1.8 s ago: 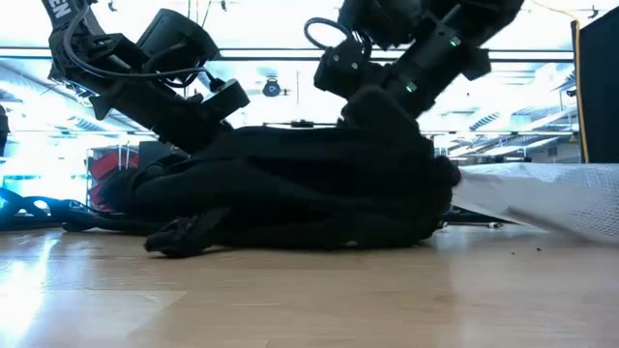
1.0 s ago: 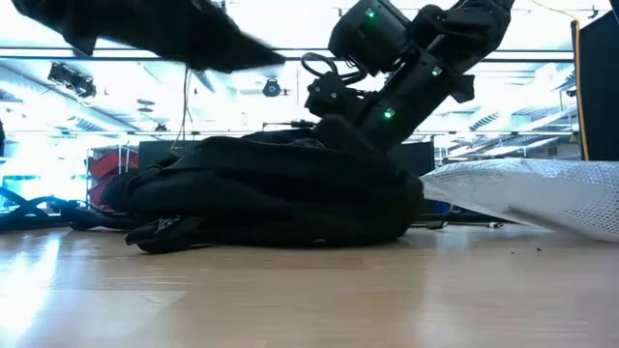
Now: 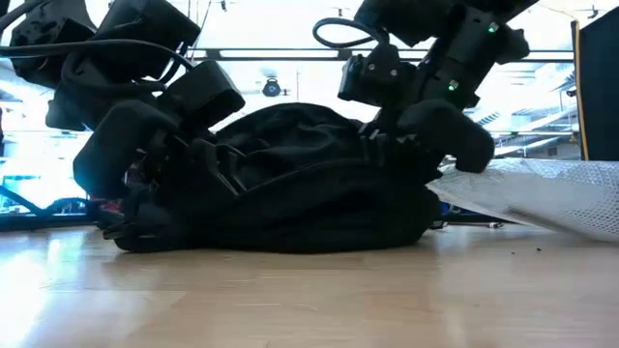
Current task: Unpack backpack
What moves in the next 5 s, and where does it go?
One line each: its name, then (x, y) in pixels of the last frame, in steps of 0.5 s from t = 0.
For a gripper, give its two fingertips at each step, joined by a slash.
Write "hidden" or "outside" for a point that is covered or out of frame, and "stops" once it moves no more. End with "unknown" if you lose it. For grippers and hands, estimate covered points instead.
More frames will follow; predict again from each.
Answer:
robot's left gripper: (257, 241)/(250, 244) (312, 161)/(308, 160) (323, 167)/(317, 163) (306, 271)/(298, 271) (308, 268)/(299, 268) (251, 253)/(238, 252) (182, 149)/(168, 142) (215, 72)/(216, 70) (226, 92)/(228, 90) (235, 133)/(240, 132) (250, 187)/(255, 186)
robot's right gripper: (363, 220)/(357, 215) (372, 226)/(366, 221) (321, 199)/(324, 197) (367, 215)/(363, 212) (419, 226)/(413, 224) (425, 203)/(420, 202) (417, 202)/(413, 201) (392, 158)/(392, 154) (343, 128)/(345, 130) (328, 158)/(331, 160) (310, 187)/(314, 189)

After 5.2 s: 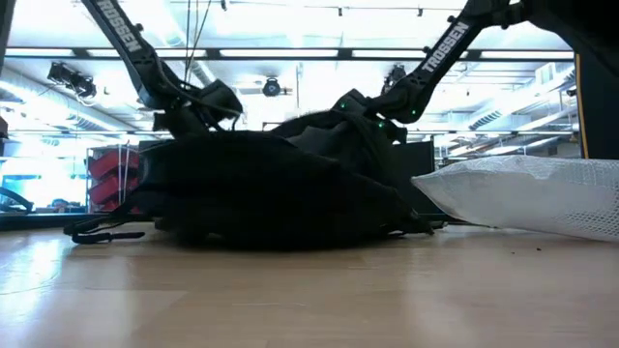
black backpack: (273, 182) (282, 173) (291, 165) (300, 157) (297, 166) (295, 173) (296, 174) (296, 175) (298, 174) (304, 152) (294, 147)
robot's left gripper: (249, 205)/(252, 206) (266, 178)/(266, 178) (270, 61)/(270, 61) (265, 66)/(265, 66) (256, 151)/(256, 151) (264, 121)/(267, 125) (276, 84)/(265, 81) (265, 97)/(243, 88) (290, 152)/(284, 160) (303, 56)/(303, 56) (294, 65)/(294, 65)
robot's right gripper: (306, 206)/(310, 205) (316, 175)/(316, 175) (325, 75)/(326, 75) (327, 85)/(327, 85) (325, 172)/(325, 172) (329, 142)/(332, 139) (343, 81)/(335, 93) (357, 102)/(343, 114) (369, 116)/(353, 127) (345, 42)/(334, 50) (342, 40)/(332, 47)

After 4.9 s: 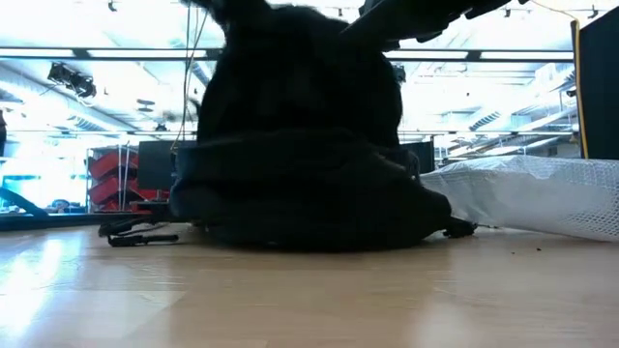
black backpack: (302, 140) (267, 168) (259, 177) (257, 184) (259, 185) (262, 186) (269, 185) (267, 184) (267, 186) (267, 189) (270, 185)
robot's left gripper: (295, 38)/(295, 38) (267, 127)/(267, 127) (260, 132)/(260, 132) (260, 135)/(260, 135) (259, 137)/(259, 137) (259, 139)/(259, 139) (259, 137)/(259, 137) (257, 142)/(257, 142) (245, 170)/(245, 170) (242, 171)/(242, 171) (245, 166)/(245, 166)
robot's right gripper: (343, 38)/(332, 46) (318, 95)/(311, 98) (229, 178)/(236, 174) (227, 204)/(242, 195) (241, 232)/(259, 223) (246, 254)/(261, 244) (249, 200)/(261, 196) (248, 98)/(257, 105) (345, 109)/(353, 111) (419, 203)/(433, 198) (439, 211)/(454, 206)

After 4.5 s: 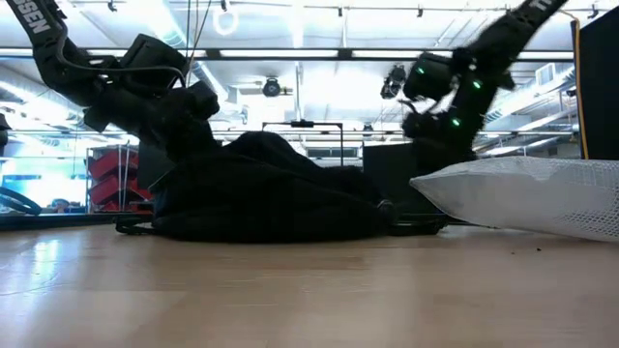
black backpack: (267, 189) (270, 185) (272, 180) (275, 175) (272, 177) (271, 181) (271, 187) (271, 188) (273, 186) (277, 185) (280, 185)
robot's left gripper: (242, 171)/(242, 171) (245, 166)/(245, 166) (252, 152)/(252, 152) (260, 132)/(259, 125) (253, 66)/(251, 52) (272, 115)/(270, 102) (278, 157)/(280, 152) (279, 151)/(279, 151) (301, 112)/(301, 112) (282, 79)/(282, 79) (271, 62)/(271, 62)
robot's right gripper: (419, 203)/(433, 198) (439, 211)/(454, 206) (349, 134)/(356, 141) (330, 151)/(332, 154) (334, 151)/(336, 153) (312, 151)/(315, 152) (299, 187)/(302, 186) (294, 174)/(298, 172) (270, 130)/(272, 129) (323, 89)/(325, 88) (370, 120)/(371, 120)

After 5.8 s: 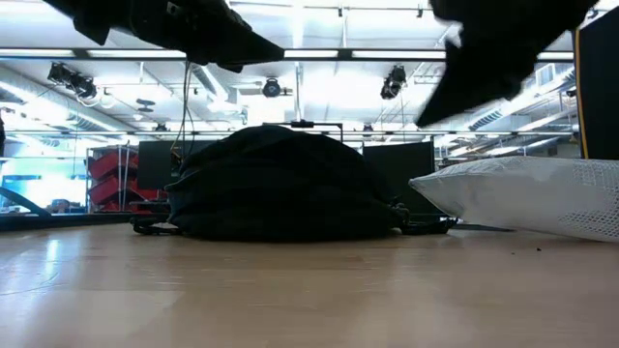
black backpack: (280, 185) (280, 185) (280, 185) (280, 185) (280, 185) (280, 185) (280, 185) (280, 185) (281, 185) (284, 187) (266, 187)
white mesh zipper pouch: (536, 196) (536, 196) (536, 197) (523, 184) (502, 162) (480, 140) (471, 123) (464, 109) (462, 98) (476, 105) (446, 91)
robot's left gripper: (281, 55)/(281, 55) (281, 56)/(281, 56) (278, 63)/(278, 63) (272, 77)/(272, 77) (272, 77)/(272, 77) (272, 78)/(272, 78) (276, 75)/(273, 74) (319, 53)/(309, 47) (333, 132)/(330, 136) (361, 128)/(356, 129) (375, 153)/(374, 153)
robot's right gripper: (421, 127)/(421, 127) (433, 140)/(434, 139) (417, 174)/(428, 172) (411, 197)/(436, 195) (455, 223)/(461, 221) (369, 145)/(369, 145) outside outside outside outside outside

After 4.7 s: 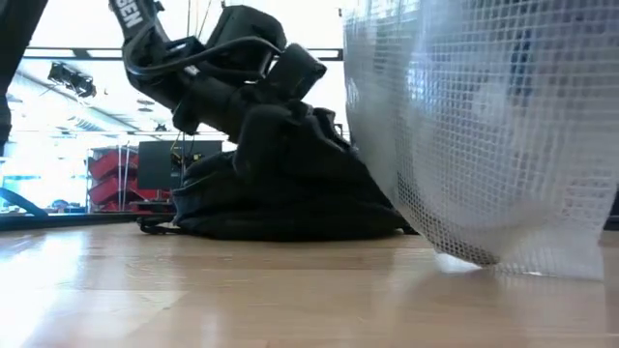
black backpack: (285, 188) (253, 186) (221, 185) (201, 184) (200, 184) (199, 185) (197, 185) (193, 185) (186, 185) stops
white mesh zipper pouch: (482, 108) (423, 80) (364, 51) (336, 50) (354, 90) (372, 130) (372, 140) (374, 146) (384, 145) (392, 155) (394, 155)
robot's left gripper: (371, 166)/(367, 171) (361, 111)/(361, 111) outside outside outside (235, 7)/(235, 7) (220, 8)/(220, 8) (215, 14)/(215, 14) outside outside outside
robot's right gripper: outside outside outside outside outside (435, 116)/(435, 116) (480, 170)/(480, 170) (440, 96)/(439, 99) outside (236, 44)/(252, 75) (219, 12)/(233, 41)

